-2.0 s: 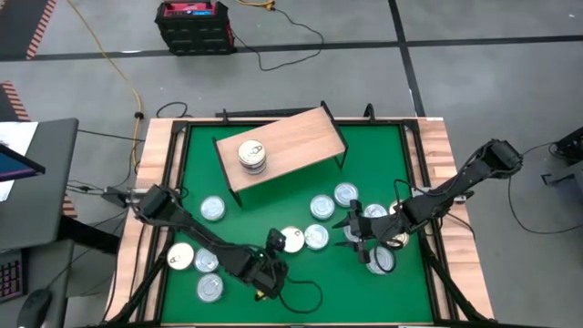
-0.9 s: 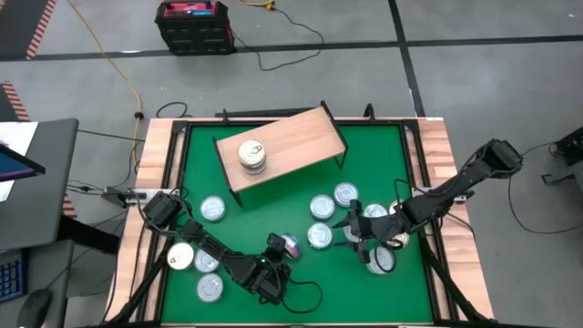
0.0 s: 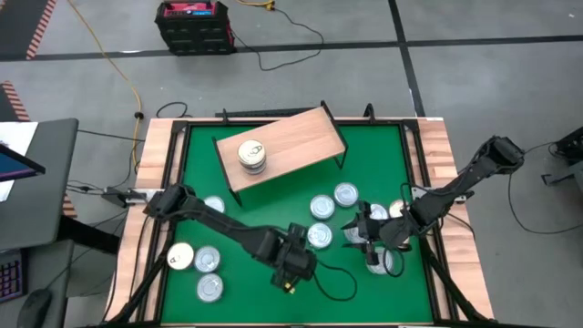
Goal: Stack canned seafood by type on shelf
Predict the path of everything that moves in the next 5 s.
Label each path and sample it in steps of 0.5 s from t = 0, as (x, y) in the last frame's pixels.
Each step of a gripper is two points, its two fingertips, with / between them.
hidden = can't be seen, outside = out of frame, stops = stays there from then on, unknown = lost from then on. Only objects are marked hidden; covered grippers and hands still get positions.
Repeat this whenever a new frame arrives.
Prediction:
gold-lidded can: hidden hidden (280, 240) hidden hidden (267, 165) (259, 145) (250, 150) stops
robot's left gripper: (302, 248)/(296, 264) (297, 235)/(289, 252) (282, 233)/(275, 244) (277, 233)/(270, 242) (287, 207)/(284, 219) (265, 146)/(267, 157) (257, 128)/(258, 136) (247, 134)/(249, 141) (250, 138)/(254, 143) stops

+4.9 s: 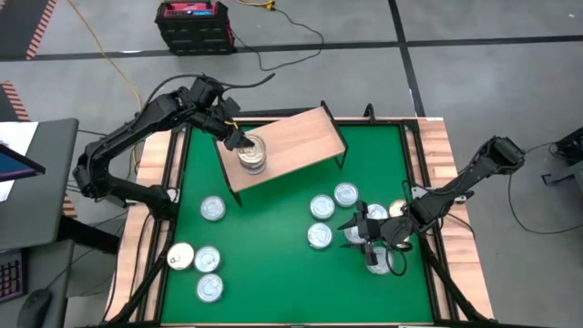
silver can: (320, 236) (320, 236) (320, 236) (320, 236) (315, 237) (309, 238) (304, 239) stops
robot's left gripper: (248, 137)/(254, 144) (245, 126)/(251, 137) (254, 165)/(254, 185) (244, 229)/(244, 247) (270, 232)/(270, 246) (295, 243)/(294, 258) (292, 238)/(292, 253) (297, 234)/(299, 249) (302, 228)/(306, 244) (298, 230)/(300, 246) (288, 229)/(291, 244)
robot's right gripper: (340, 247)/(338, 230) (340, 247)/(338, 230) (336, 239)/(335, 222) (335, 238)/(334, 221) (334, 243)/(334, 227) (328, 244)/(327, 228) (317, 246)/(316, 230) (315, 251)/(314, 235) (308, 242)/(307, 226) (309, 248)/(309, 231) (307, 250)/(307, 234)

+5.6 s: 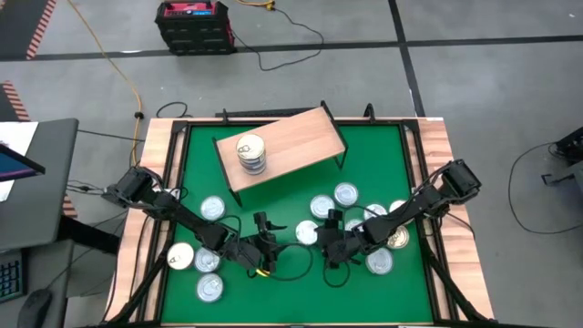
silver can: (308, 233) (308, 233) (308, 233) (308, 233) (309, 234) (310, 234) (308, 226) (304, 213) (291, 169) (281, 155) (282, 154)
robot's left gripper: (287, 228)/(290, 243) (287, 228)/(289, 243) (287, 228)/(289, 243) (287, 228)/(289, 243) (286, 228)/(288, 243) (286, 228)/(288, 243) (282, 228)/(285, 244) (275, 246)/(276, 262) (264, 248)/(267, 264) stops
robot's right gripper: (314, 247)/(316, 231) (319, 251)/(319, 239) (316, 244)/(315, 240) (315, 245)/(314, 235) (316, 237)/(316, 236) (312, 245)/(312, 245) (314, 243)/(314, 243) (304, 223)/(304, 223) (289, 178)/(289, 178) (281, 160)/(281, 160) (283, 168)/(282, 157)

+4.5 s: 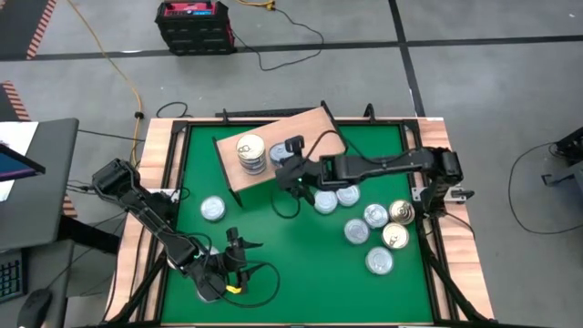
robot's right gripper: (281, 160)/(281, 160) (283, 168)/(282, 157) (319, 200)/(319, 189) (326, 217)/(325, 209) (327, 213)/(326, 207) (326, 212)/(326, 212) (325, 212)/(325, 212) (329, 214)/(328, 203) (327, 210)/(327, 210) (325, 211)/(325, 211) (332, 206)/(332, 198)

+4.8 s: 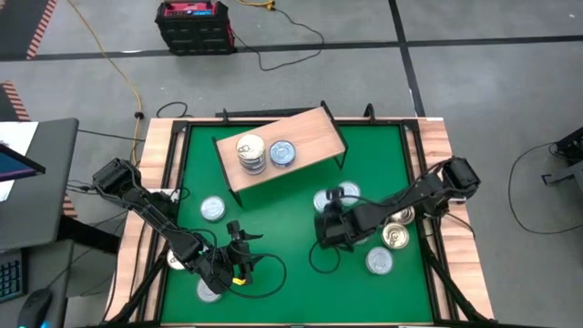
silver can with green label: (325, 202) (325, 202) (317, 224) (316, 228) (317, 229) (316, 229) (313, 231) stops
silver can: (357, 231) (357, 231) (357, 231) (357, 231) (357, 231) hidden hidden (368, 239) stops
robot's left gripper: (264, 238)/(267, 253) (263, 239)/(267, 255) (269, 239)/(273, 255) (281, 237)/(283, 252) (293, 241)/(294, 257) (297, 246)/(297, 263) (303, 242)/(303, 258) (300, 238)/(300, 253) (299, 238)/(298, 254) (299, 249)/(296, 264) (301, 244)/(299, 255)
robot's right gripper: (325, 209)/(325, 205) (334, 207)/(335, 200) (319, 235)/(319, 228) (321, 230)/(322, 223) (327, 232)/(328, 225) (329, 226)/(331, 220) (326, 227)/(327, 221) (329, 224)/(331, 219) (335, 212)/(337, 206) (325, 235)/(326, 229) (328, 234)/(328, 228)

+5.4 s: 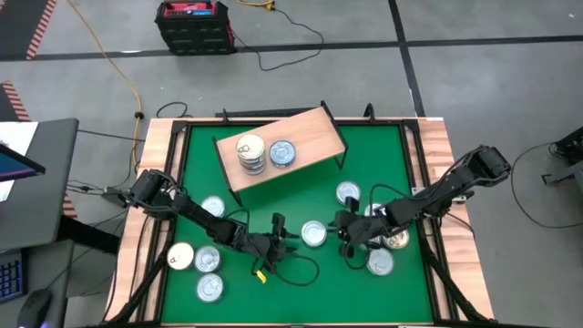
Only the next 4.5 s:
robot's left gripper: (299, 238)/(297, 248) (299, 238)/(297, 248) (302, 236)/(301, 245) (310, 241)/(307, 250) (311, 241)/(310, 243) (303, 247)/(303, 247) (295, 254)/(295, 255) (306, 239)/(302, 251) (308, 237)/(302, 250) (295, 259)/(292, 271)
robot's right gripper: (327, 231)/(327, 226) (324, 228)/(325, 223) (330, 231)/(331, 226) (336, 235)/(337, 229) (339, 231)/(340, 225) (327, 243)/(327, 237) (328, 244)/(328, 238) (342, 248)/(344, 235) (330, 250)/(331, 236) (324, 249)/(326, 235)

